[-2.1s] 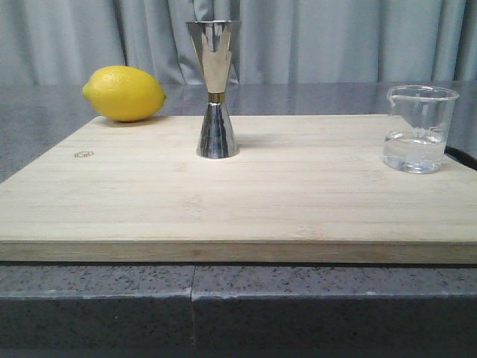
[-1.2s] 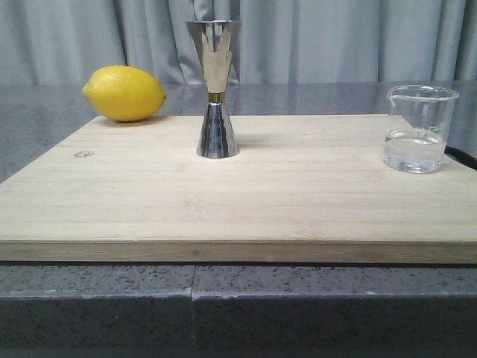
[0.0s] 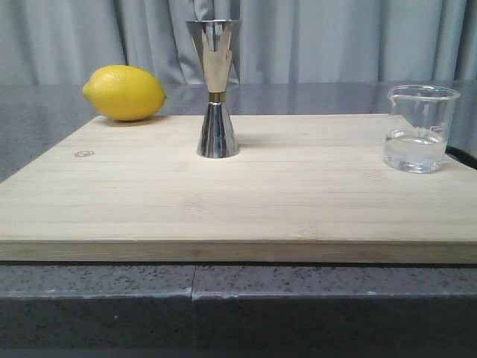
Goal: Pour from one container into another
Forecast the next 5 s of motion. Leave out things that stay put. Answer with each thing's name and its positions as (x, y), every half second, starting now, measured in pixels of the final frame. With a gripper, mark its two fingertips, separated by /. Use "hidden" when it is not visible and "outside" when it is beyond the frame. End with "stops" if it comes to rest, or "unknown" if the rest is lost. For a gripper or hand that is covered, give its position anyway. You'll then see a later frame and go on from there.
robot's left gripper: outside outside outside outside outside outside outside/(12, 13) (112, 71)/(118, 66) (173, 62)/(183, 60) (237, 42)/(249, 41) (239, 79)/(253, 81)

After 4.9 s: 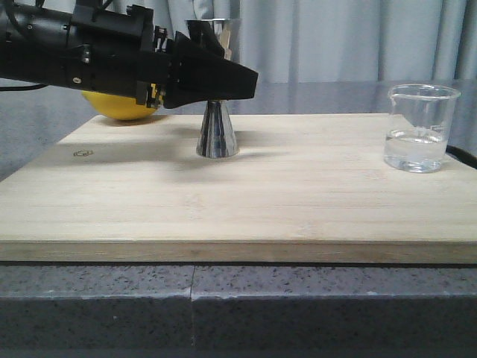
steel double jigger: (216, 89) (216, 89) (220, 72) (221, 58) (220, 45) (220, 34) stops
small glass beaker: (419, 129) (419, 129) (419, 129) (419, 129) (419, 129) (419, 129) (419, 129) (419, 129) (420, 129) (421, 128) (409, 95)
robot's left gripper: (239, 79)/(253, 81) (242, 79)/(251, 80) (247, 68)/(253, 68) (248, 23)/(255, 21) (248, 11)/(254, 9) stops
robot's right gripper: outside outside outside outside outside outside (428, 99)/outside (382, 123)/(442, 108) (367, 138)/(426, 122) (376, 136)/(415, 126) (384, 116)/(424, 108)

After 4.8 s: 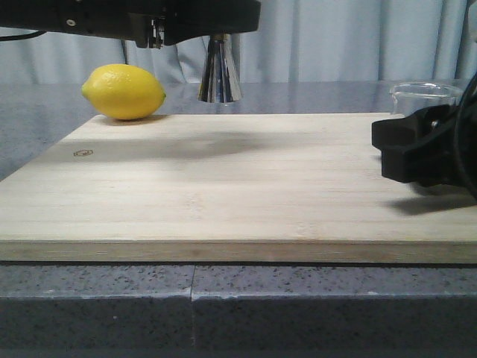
small glass beaker: (422, 127) (389, 48) (370, 0) hidden hidden hidden hidden hidden hidden hidden hidden
robot's right gripper: (377, 135)/(416, 125) (375, 45)/(415, 42) outside outside outside outside outside outside outside outside outside

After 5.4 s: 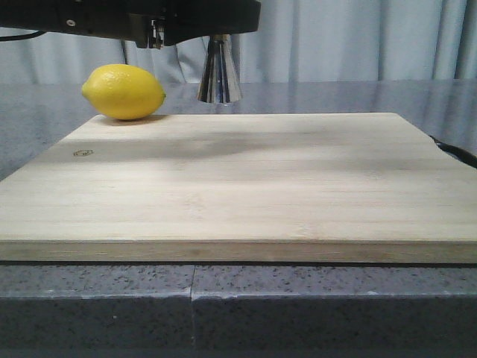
small glass beaker: hidden hidden hidden hidden (407, 18) (395, 47) (384, 77) (373, 107) stops
robot's right gripper: outside outside outside outside (367, 31)/(395, 22) (339, 92)/(360, 82) (333, 119)/(354, 110) (333, 124)/(365, 113) (362, 85)/(401, 84) (382, 16)/(425, 33) outside

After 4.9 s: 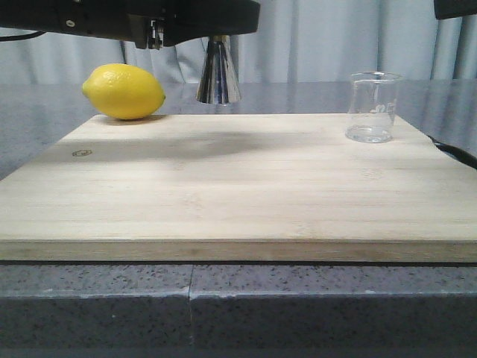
steel double jigger: (219, 35) (219, 35) (219, 35) (219, 35) (219, 35) (219, 35) (219, 35) (219, 42) (220, 61) (222, 78) (223, 86)
robot's left gripper: (249, 12)/(255, 11) (249, 12)/(255, 11) (249, 12)/(255, 11) (249, 12)/(255, 11) (249, 12)/(255, 11) (249, 12)/(255, 11) (249, 11)/(255, 12) (249, 11)/(255, 12) (251, 54)/(257, 56) (252, 74)/(258, 76) (252, 74)/(258, 76)
robot's right gripper: outside/(429, 6) outside (431, 4)/outside (459, 25)/outside outside stops

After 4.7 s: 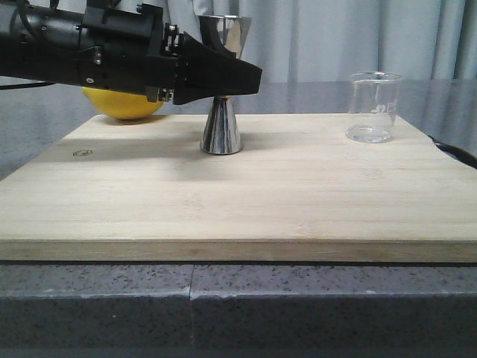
robot's left gripper: (252, 74)/(258, 76) (252, 74)/(258, 76) (250, 71)/(261, 75) (214, 67)/(231, 80) outside outside stops

